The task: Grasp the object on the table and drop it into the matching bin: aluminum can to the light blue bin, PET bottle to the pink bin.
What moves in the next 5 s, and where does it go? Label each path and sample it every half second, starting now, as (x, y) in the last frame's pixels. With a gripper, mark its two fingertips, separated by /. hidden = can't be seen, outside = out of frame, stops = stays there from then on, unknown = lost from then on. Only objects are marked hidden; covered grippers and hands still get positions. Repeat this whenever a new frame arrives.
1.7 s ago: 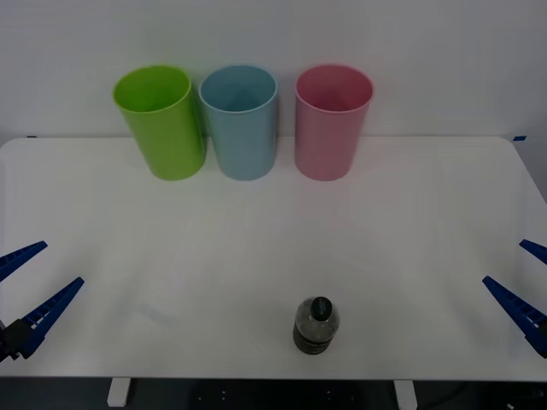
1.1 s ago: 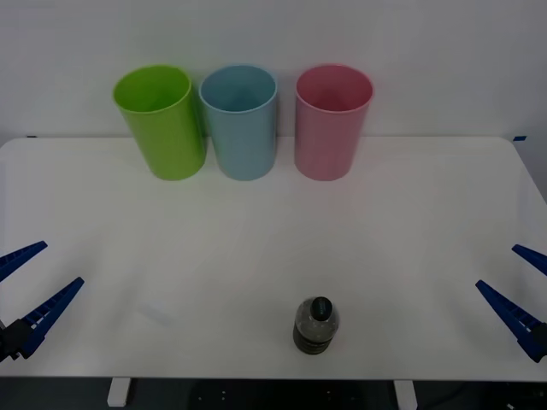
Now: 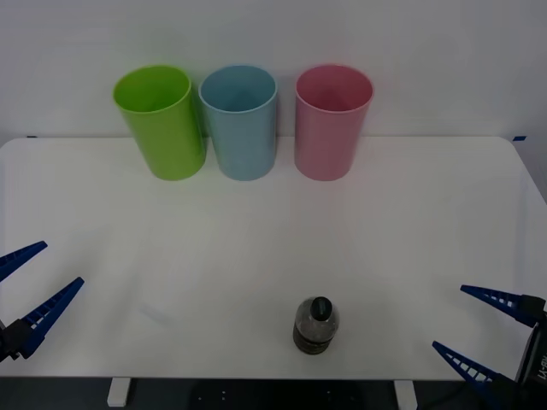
PET bottle with black cap: (316, 325) (316, 325) (316, 325) (316, 325) (316, 325) (316, 325) (316, 325) (317, 324) (321, 316) (339, 295) (367, 261)
robot's right gripper: (437, 343)/(462, 291) (394, 356)/(414, 302) (356, 353)/(375, 299) (335, 358)/(353, 301) (314, 353)/(334, 297) (295, 347)/(317, 293) (287, 345)/(308, 297) (296, 328)/(302, 314) (299, 320)/(305, 307) (319, 299)/(326, 287) (346, 266)/(353, 256)

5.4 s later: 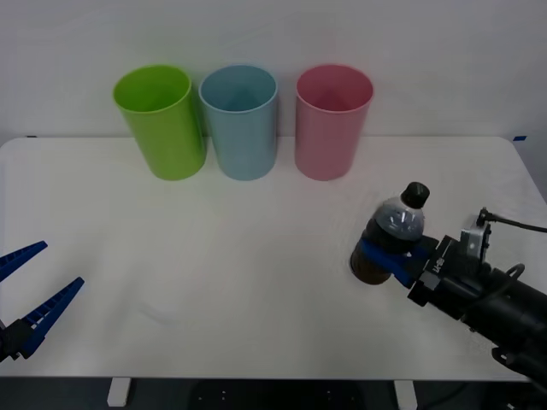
PET bottle with black cap: (389, 235) (393, 178) (397, 121) (388, 70) (360, 44) (347, 36) (340, 59) (335, 95) (330, 123) (326, 128) (324, 128)
robot's right gripper: (366, 231)/(373, 223) (385, 172)/(393, 166) (397, 120)/(405, 115) (363, 73)/(372, 69) (337, 45)/(346, 42) (326, 33)/(336, 32) (330, 31)/(341, 28) (329, 31)/(343, 28) (313, 35)/(359, 23) (313, 41)/(359, 27) (320, 65)/(364, 45)

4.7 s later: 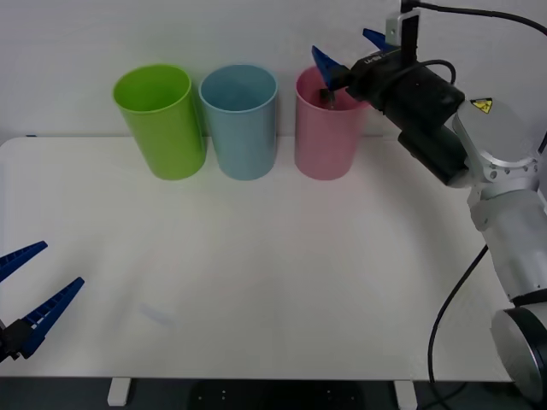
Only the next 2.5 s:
robot's right gripper: (316, 46)/(361, 30) (323, 78)/(366, 56) (339, 114)/(377, 86) (351, 155)/(385, 119) (361, 208)/(393, 164) (371, 269)/(399, 217)

